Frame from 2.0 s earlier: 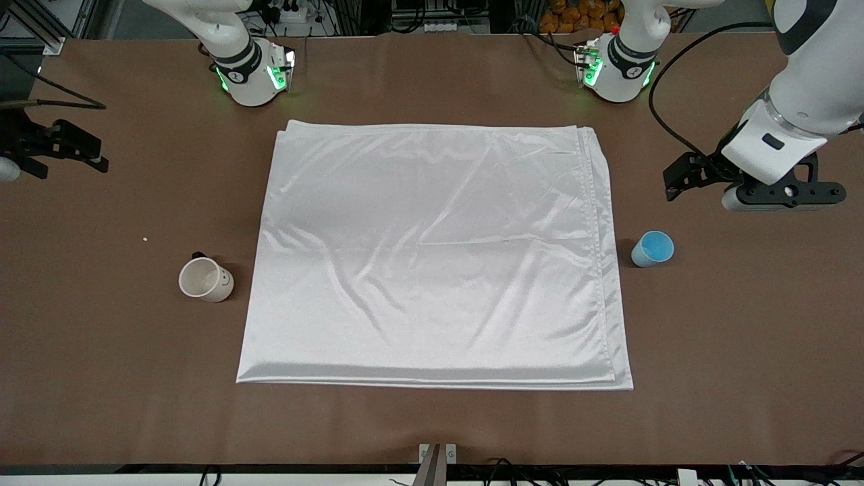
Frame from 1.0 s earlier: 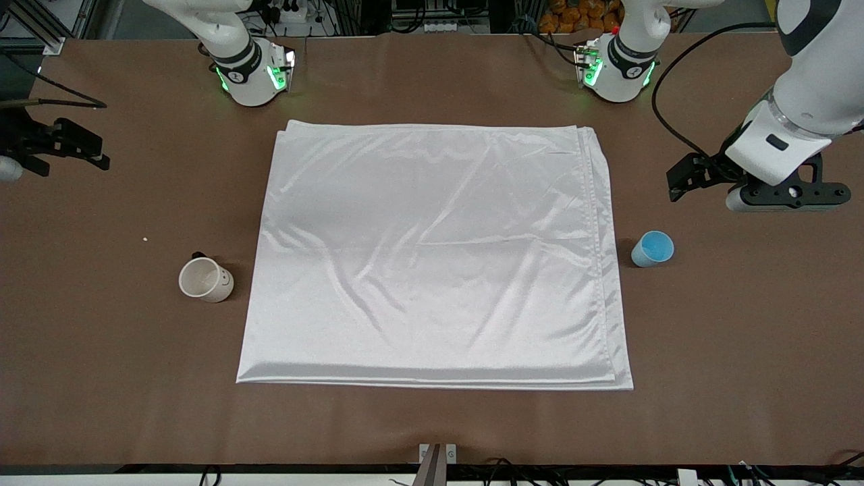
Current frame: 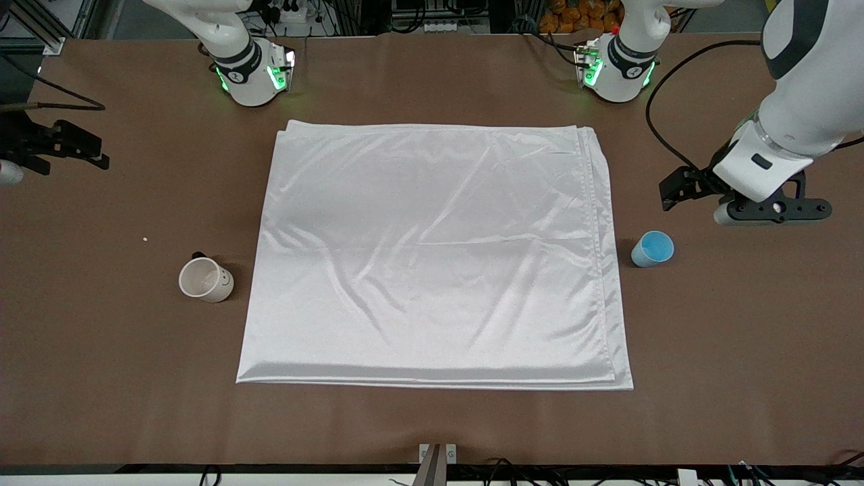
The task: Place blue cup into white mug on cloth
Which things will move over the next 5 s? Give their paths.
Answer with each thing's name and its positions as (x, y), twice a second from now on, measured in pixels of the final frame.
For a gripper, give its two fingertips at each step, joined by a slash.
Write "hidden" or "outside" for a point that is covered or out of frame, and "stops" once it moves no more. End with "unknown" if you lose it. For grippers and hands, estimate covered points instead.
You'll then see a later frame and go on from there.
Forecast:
white mug: (205, 279) (205, 279) (205, 279) (205, 279) (205, 279) (205, 280) (205, 282) (207, 287) (240, 286) (326, 272) (398, 260)
blue cup: (652, 248) (652, 248) (652, 248) (652, 248) (652, 248) (652, 248) (652, 249) (653, 252) (662, 257) (683, 247) (696, 238)
robot's left gripper: (666, 207)/(718, 207) (640, 229)/(686, 228) (630, 243)/(670, 241) (624, 248)/(662, 246) (617, 247)/(653, 245) (616, 248)/(651, 246) (630, 249)/(642, 249) (638, 251)/(640, 251) (648, 261)/(650, 261) (675, 255)/(677, 255) (691, 230)/(693, 230)
robot's right gripper: (52, 169)/(106, 164) (69, 190)/(119, 185) (105, 209)/(149, 204) (149, 234)/(187, 227) (167, 244)/(199, 235) (177, 257)/(205, 249) (192, 262)/(205, 258) (196, 264)/(203, 262) (229, 263)/(237, 261) (322, 244)/(330, 244) (407, 229)/(415, 229)

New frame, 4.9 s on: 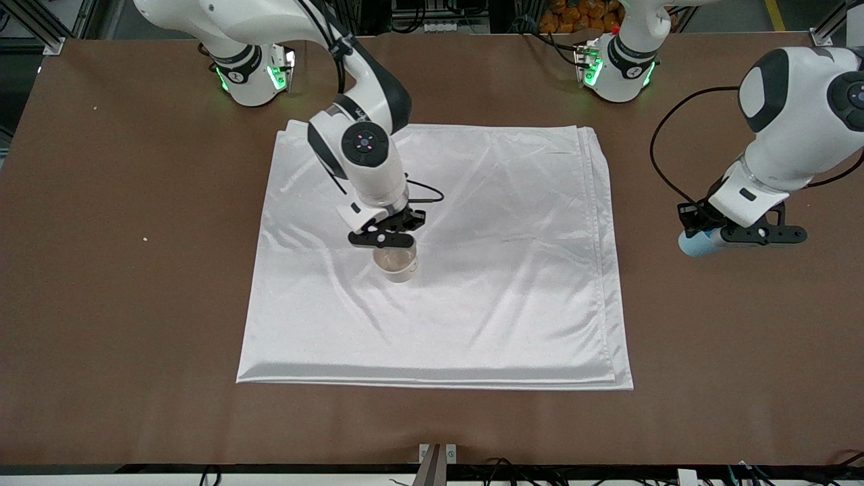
white mug: (396, 261) (409, 257) (422, 253) (435, 250) stops
blue cup: (699, 239) (681, 234) (663, 228) (645, 223) (577, 220) (513, 221) hidden hidden hidden (432, 246) (432, 246)
robot's left gripper: (689, 235)/(691, 235) (688, 225)/(690, 225) (664, 222)/(666, 222) (630, 217)/(632, 217) (564, 217)/(566, 217) (488, 219)/(490, 219) (447, 225)/(449, 225) (428, 227)/(430, 227) (426, 234)/(428, 234) (417, 236)/(436, 237) (439, 246)/(476, 244)
robot's right gripper: (394, 231)/(402, 232) (434, 223)/(441, 224) (433, 223)/(443, 224) (410, 213)/(447, 218) (310, 184)/(356, 193) (171, 192)/(223, 194) (108, 211)/(160, 213) (96, 221)/(147, 222) (95, 212)/(145, 214) (93, 214)/(144, 216) (87, 217)/(139, 219)

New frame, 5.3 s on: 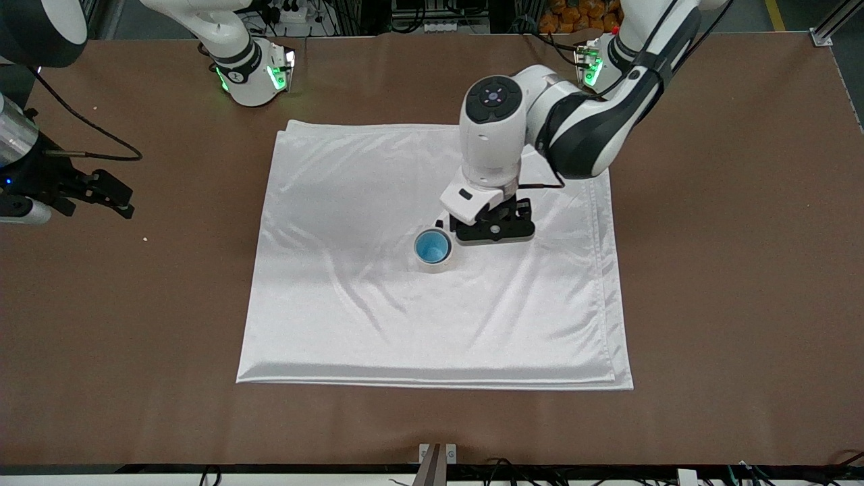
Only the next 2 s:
robot's left gripper: (468, 237)/(509, 234) (545, 217)/(594, 212) (628, 190)/(682, 190) (657, 186)/(711, 187) (676, 190)/(731, 189)
robot's right gripper: (75, 211)/(129, 214) (47, 198)/(103, 202) (53, 189)/(109, 192) (77, 173)/(129, 175) (87, 169)/(138, 169)

